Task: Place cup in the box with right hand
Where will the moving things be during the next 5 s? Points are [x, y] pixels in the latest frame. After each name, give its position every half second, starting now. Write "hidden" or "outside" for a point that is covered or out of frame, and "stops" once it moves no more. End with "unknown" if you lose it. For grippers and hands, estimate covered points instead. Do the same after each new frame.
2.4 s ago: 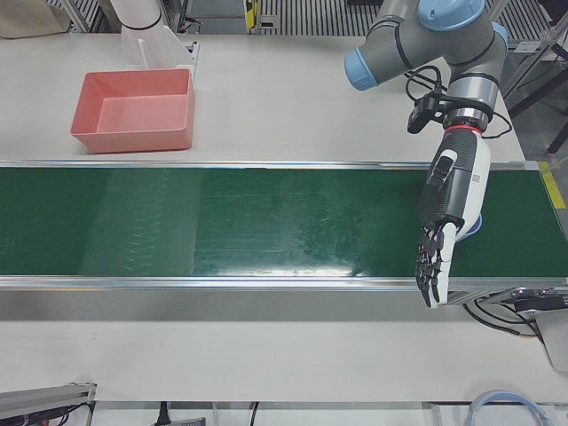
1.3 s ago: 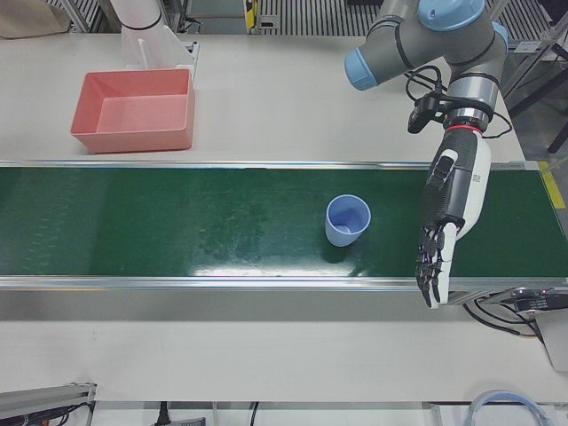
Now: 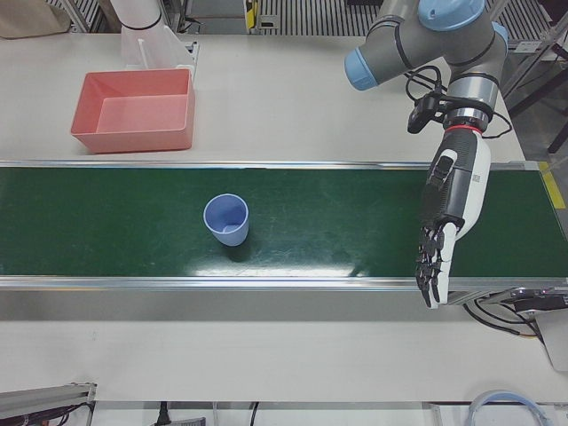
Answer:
blue plastic cup: [226, 219] [181, 219] [136, 219] [89, 218] [46, 218] [13, 218] [0, 217] hidden hidden hidden hidden

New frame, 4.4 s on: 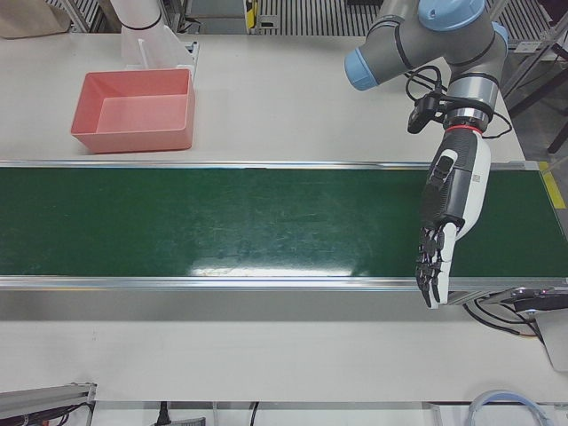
blue plastic cup: hidden hidden hidden hidden hidden hidden hidden hidden [89, 70] [113, 99] [130, 119]

